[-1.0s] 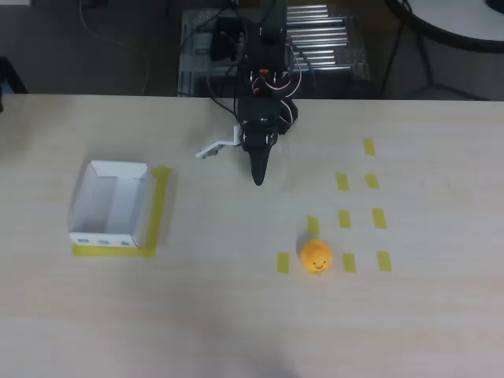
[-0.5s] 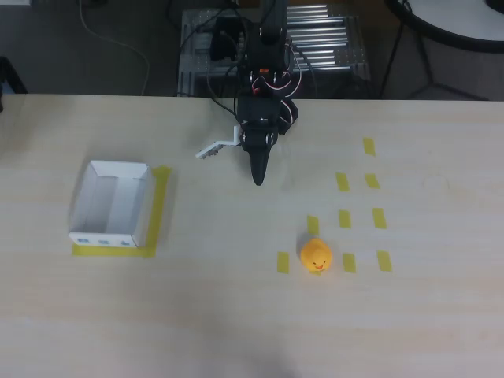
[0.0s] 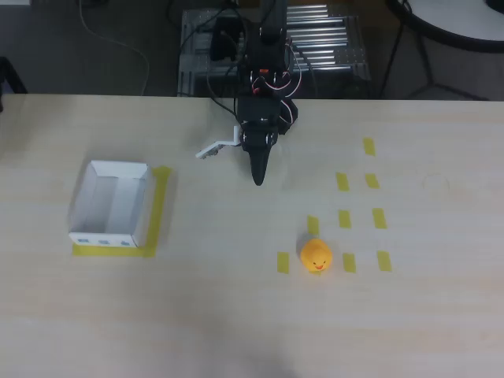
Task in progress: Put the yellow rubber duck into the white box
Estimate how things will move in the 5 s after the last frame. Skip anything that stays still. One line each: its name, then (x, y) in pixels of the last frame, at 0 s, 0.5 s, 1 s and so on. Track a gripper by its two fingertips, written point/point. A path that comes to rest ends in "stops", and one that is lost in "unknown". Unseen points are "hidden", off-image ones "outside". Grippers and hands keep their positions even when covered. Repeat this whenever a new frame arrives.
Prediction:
yellow rubber duck: (316, 256) (316, 256) (316, 256) (316, 256) (316, 256) (316, 256) (312, 253) (259, 209) (142, 150) (87, 165) (100, 190)
gripper: (259, 186)/(259, 186) (259, 186)/(259, 186) (259, 186)/(259, 186) (257, 177)/(257, 177) (283, 199)/(312, 228) (298, 235)/(338, 277) (297, 242)/(321, 268) (294, 249)/(299, 259) (109, 126)/(99, 122) (81, 176)/(72, 178) (106, 190)/(100, 196)

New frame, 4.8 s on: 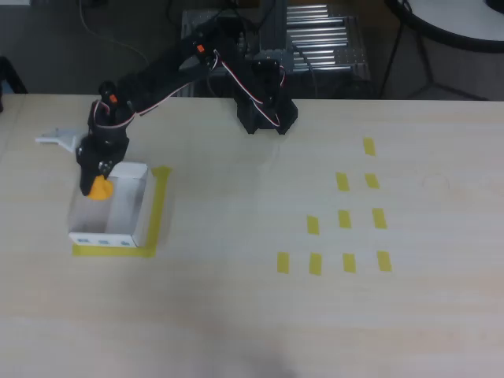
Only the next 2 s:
yellow rubber duck: (99, 186) (100, 197) (103, 204) stops
gripper: (96, 189)/(88, 193) (112, 192)/(103, 205) (118, 187)/(107, 203) (209, 122)/(209, 122) (263, 179)/(263, 179)

